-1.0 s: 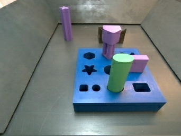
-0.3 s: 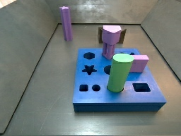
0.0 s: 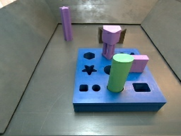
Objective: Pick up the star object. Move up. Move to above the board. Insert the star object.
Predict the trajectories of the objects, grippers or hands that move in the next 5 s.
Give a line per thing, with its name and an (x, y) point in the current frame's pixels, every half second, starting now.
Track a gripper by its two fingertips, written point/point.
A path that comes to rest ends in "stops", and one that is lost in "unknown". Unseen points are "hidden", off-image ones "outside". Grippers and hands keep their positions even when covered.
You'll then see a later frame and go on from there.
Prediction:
purple star peg: (66, 24) (66, 24) (66, 24) (67, 24) (67, 24) (66, 22) (65, 16) (66, 10) (65, 6) (65, 3) hidden
gripper: (82, 1)/(63, 1) (75, 10)/(57, 11) (77, 16)/(59, 16) (71, 17)/(63, 17) (71, 17)/(63, 17) (70, 16)/(62, 16) (69, 8)/(61, 8) outside outside outside outside

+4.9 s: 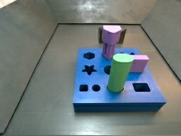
purple star peg: hidden (65, 1) (73, 3) (79, 8) (85, 15) (90, 22) (90, 36) (90, 45) stops
gripper: outside outside outside outside outside outside (99, 26)/(83, 26) (98, 36)/(84, 36) (99, 35)/(85, 36) (98, 35)/(85, 37) (98, 36)/(84, 38)

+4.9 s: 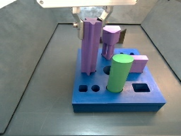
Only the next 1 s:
purple star peg: (91, 46) (90, 46) (90, 52)
gripper: (98, 36)/(84, 38) (98, 37)/(84, 38) (98, 44)/(85, 46)

